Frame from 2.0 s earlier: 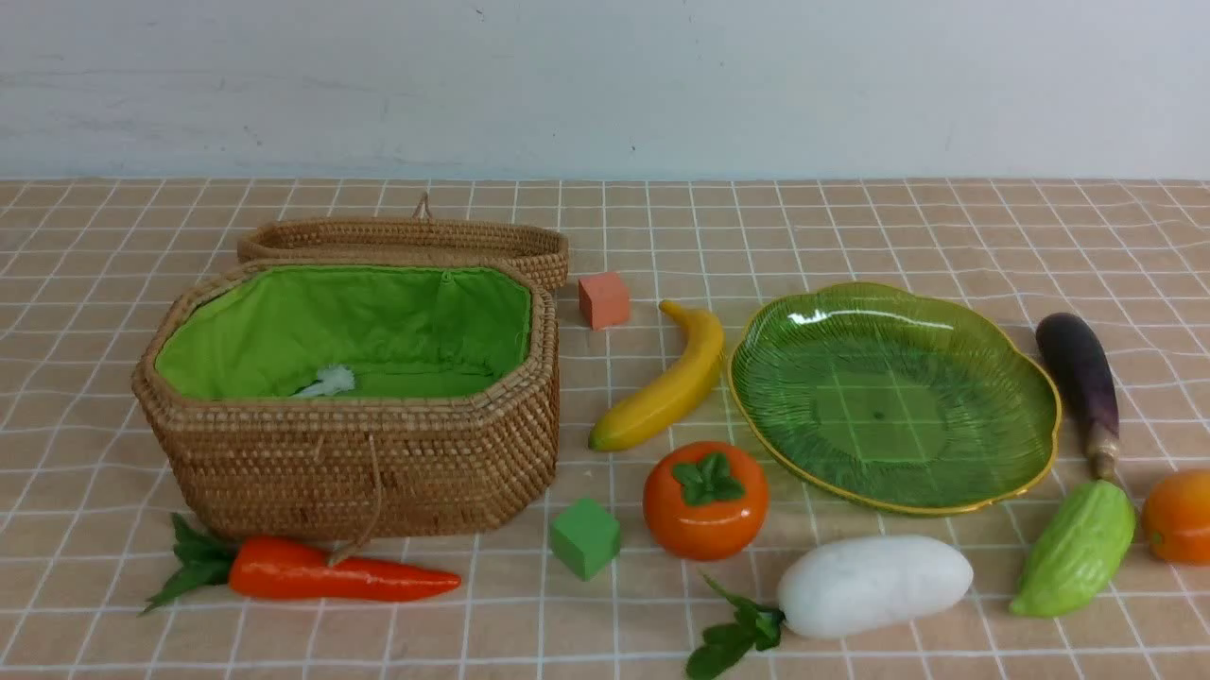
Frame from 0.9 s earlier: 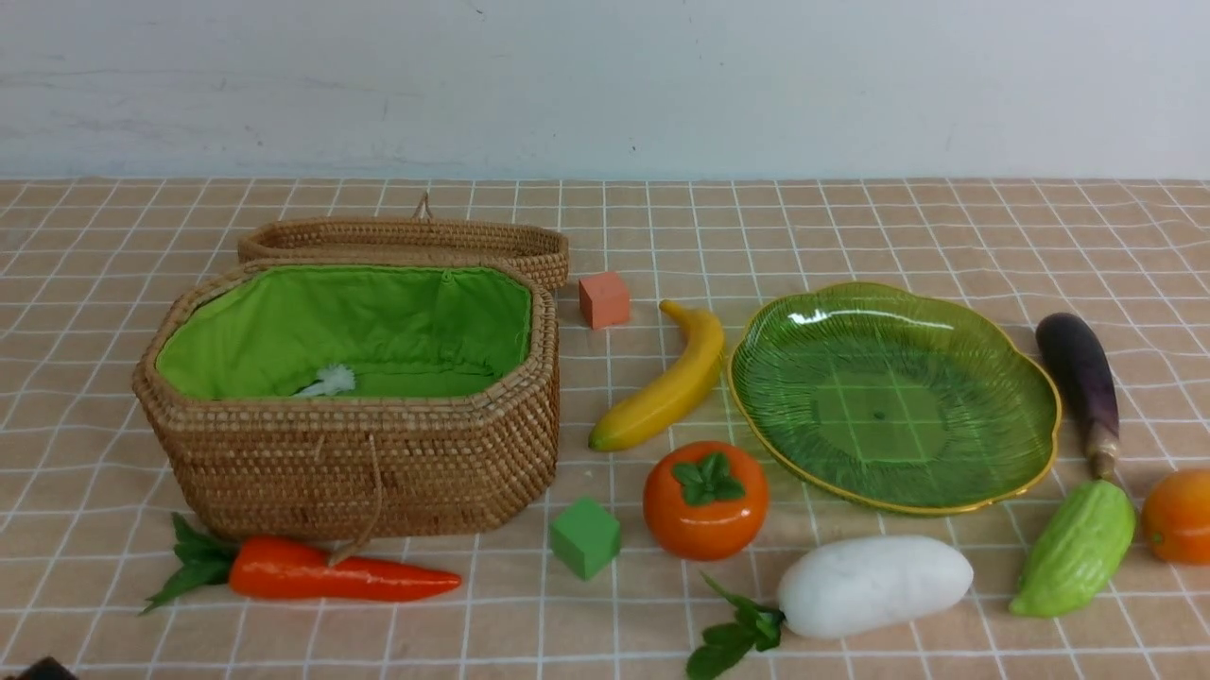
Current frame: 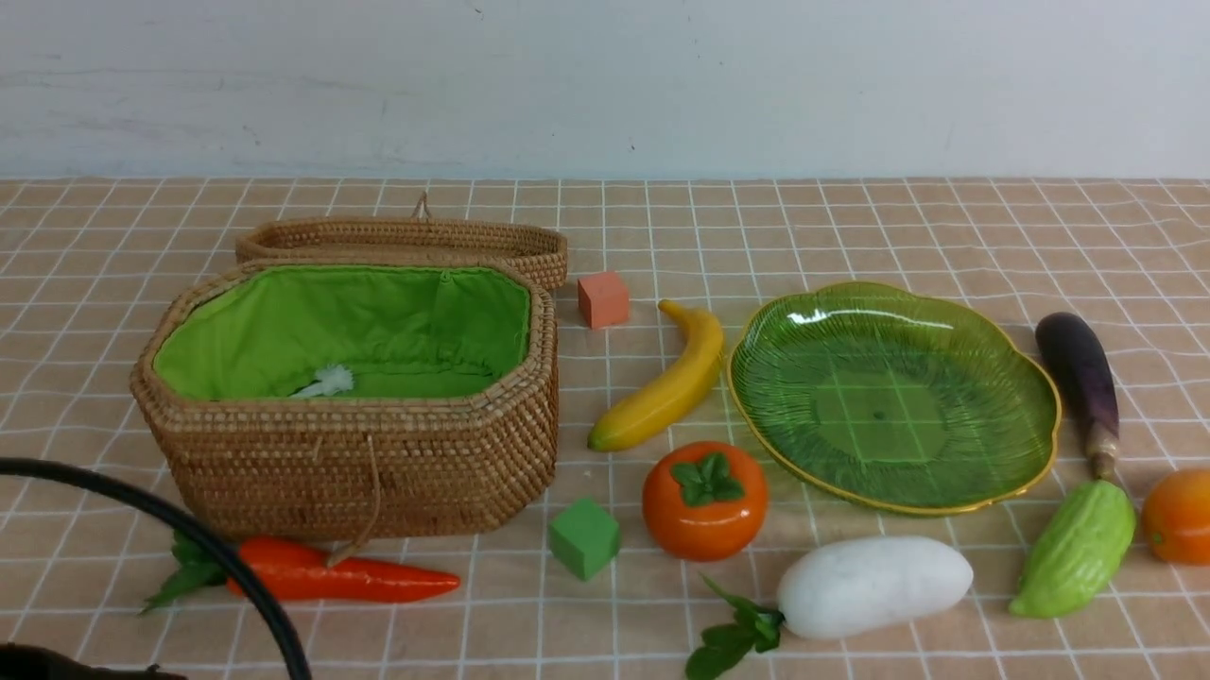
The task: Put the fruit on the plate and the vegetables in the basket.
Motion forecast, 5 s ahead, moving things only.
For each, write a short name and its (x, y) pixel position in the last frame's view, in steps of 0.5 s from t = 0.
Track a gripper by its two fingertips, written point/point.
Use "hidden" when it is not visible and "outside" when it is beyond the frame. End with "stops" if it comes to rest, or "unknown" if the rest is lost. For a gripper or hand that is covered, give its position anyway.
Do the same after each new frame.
orange carrot: (312, 569) (312, 569) (312, 569) (312, 570) (300, 581) (250, 624) (248, 517) (309, 304) (350, 372) hidden hidden
robot's left gripper: outside outside (396, 652)/(396, 652) (398, 554)/(389, 643) (400, 573)/(386, 629) (358, 621)/(347, 659) (348, 494)/(347, 542) (380, 267)/(393, 302) (380, 252)/(445, 329) (708, 518)/(717, 528) (697, 440)/(721, 524)

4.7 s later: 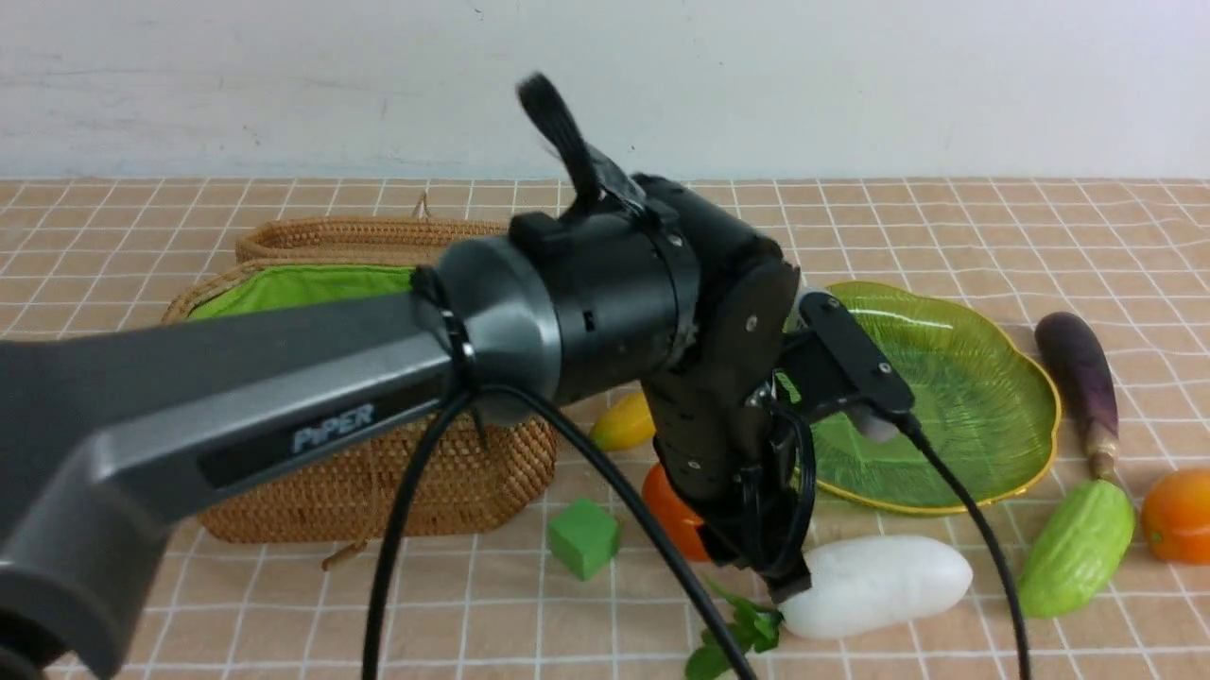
orange persimmon: (705, 501) (705, 498) (705, 496) (748, 481) (819, 457) (890, 433) (894, 448) (911, 455) stops
yellow banana: (671, 383) (671, 383) (671, 383) (671, 383) (671, 383) (671, 383) (671, 383) (671, 383) (679, 348) (748, 228) (843, 329)
robot's left gripper: (721, 500)/(750, 553) (699, 455)/(721, 533) (689, 449)/(709, 521) (694, 428)/(722, 501) (853, 369)/(902, 425) (847, 353)/(918, 423) (664, 378)/(675, 387) (639, 373)/(685, 417) (634, 386)/(663, 413) (754, 263)/(788, 295) (810, 317)/(856, 360)

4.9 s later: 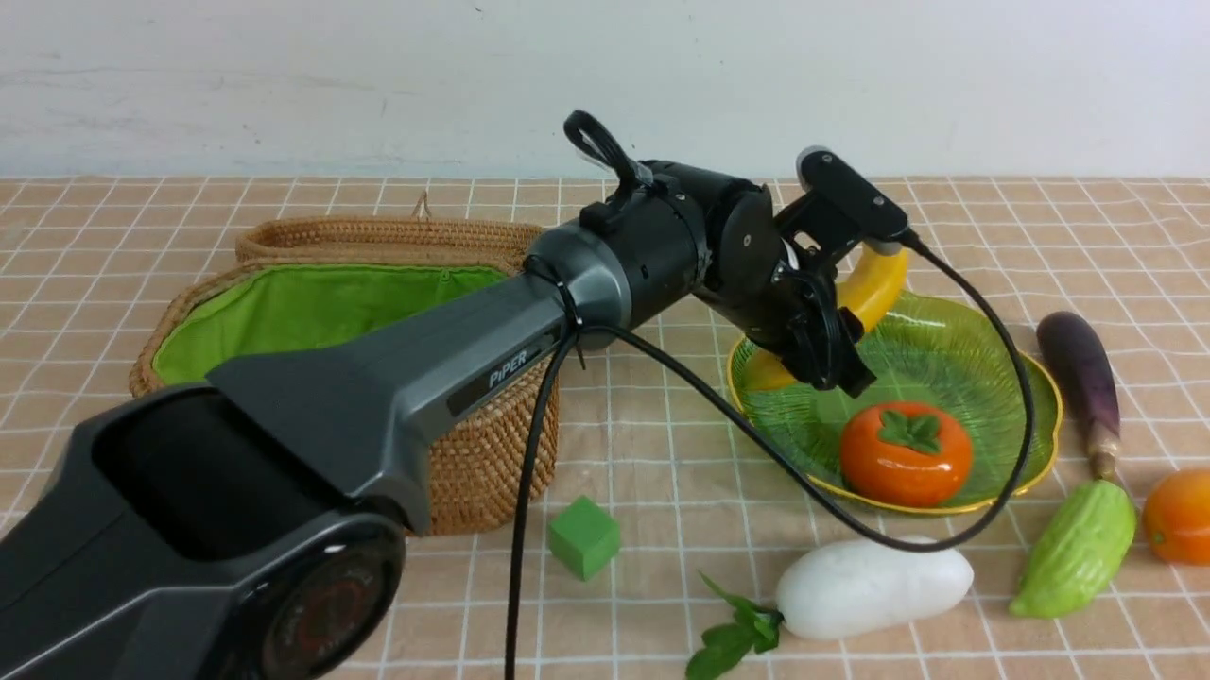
yellow banana: (841, 323) (850, 351) (859, 378) (862, 389) stops
white radish: (847, 595) (847, 595) (847, 595) (847, 595) (845, 600) (841, 608) (838, 616) (479, 338) (354, 359) hidden hidden
robot's left gripper: (809, 326)/(843, 360) (790, 319)/(849, 359) (611, 113)/(611, 113) (241, 651)/(241, 651) outside outside outside (15, 502)/(15, 502) (30, 515)/(30, 515) outside outside
robot's right gripper: outside outside (1147, 561)/(1184, 533) (930, 596)/(945, 561) (870, 610)/(853, 524) (839, 632)/(807, 543) (824, 677)/(810, 604) (333, 214)/(388, 150) (367, 341)/(431, 259) (891, 193)/(893, 192) outside

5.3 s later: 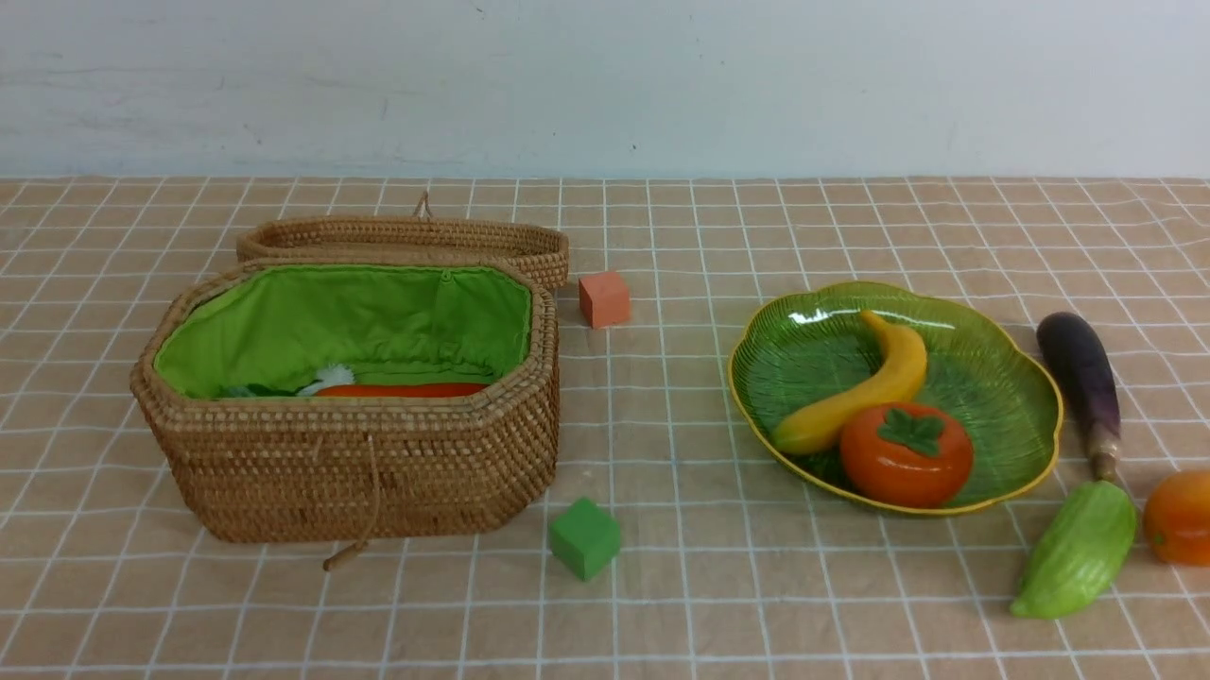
orange mango: (1189, 518) (1199, 527) hidden (1074, 240) (1012, 364) (994, 393) stops
purple eggplant: (1081, 389) (1081, 389) (1081, 389) (1081, 389) (1081, 389) (1081, 389) (1081, 389) (1092, 386) (1046, 218) (437, 167) (371, 286)
robot's left gripper: outside outside outside (287, 608)/(287, 608) (286, 624)/(287, 625) (287, 616)/(288, 617) (288, 593)/(289, 596) (290, 581)/(292, 585) (266, 549)/(269, 553) (75, 431)/(79, 432) (91, 434)/(95, 435)
robot's right gripper: outside (1189, 480)/outside (1189, 516)/outside (1024, 189)/(1111, 210) (950, 346)/(1024, 350) (1051, 296)/(1147, 291) (1080, 376)/(1164, 388) (1064, 422)/(1138, 432) (1099, 314)/(1144, 320) (416, 255)/(444, 222) (453, 273)/(524, 216)

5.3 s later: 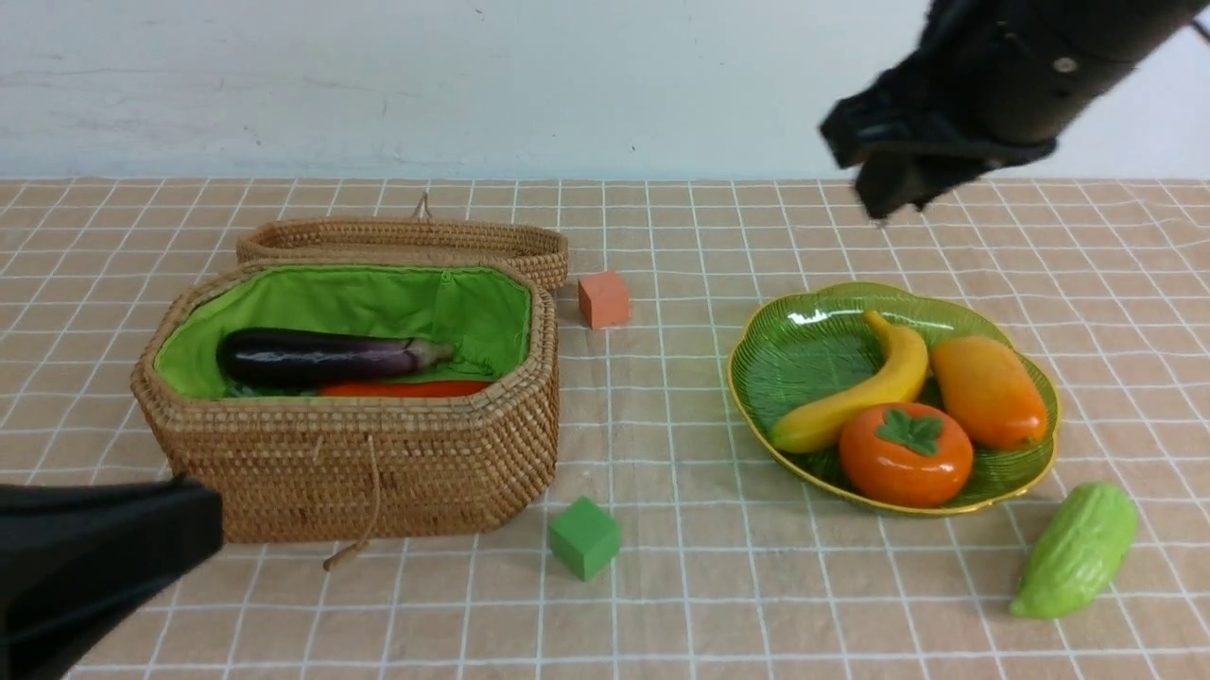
green bitter gourd: (1076, 550) (1076, 550) (1093, 567) (959, 246) (462, 235) (396, 311) (420, 366) stops
robot's left gripper: (202, 506)/(205, 508) (272, 578)/(274, 582) (272, 589)/(275, 593) (211, 525)/(215, 528) (95, 448)/(99, 449) (120, 376)/(124, 378) (66, 591)/(69, 593) outside outside stops
robot's right gripper: (850, 203)/(891, 190) (1135, 525)/(1205, 547) (1029, 562)/(1107, 589) (886, 271)/(954, 274) (371, 263)/(418, 223) (506, 124)/(573, 91) (1087, 395)/(1088, 395) outside outside outside outside

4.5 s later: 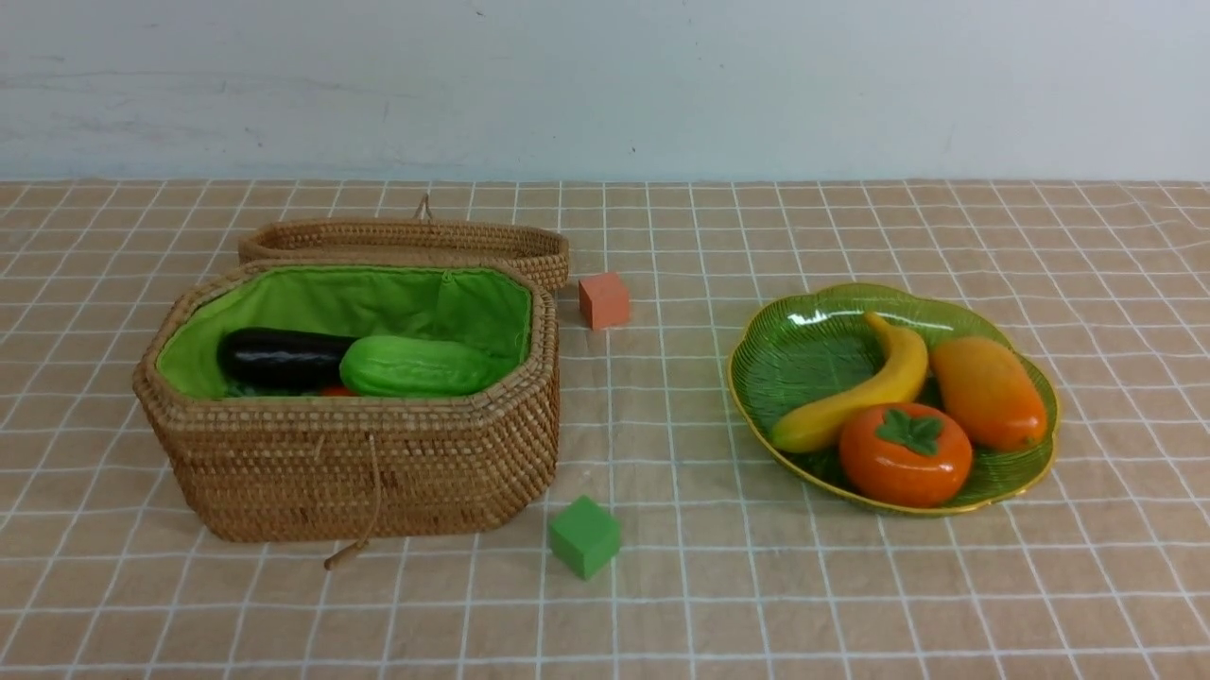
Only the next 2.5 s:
robot's left gripper: outside outside outside (65, 639)/(65, 639) outside outside

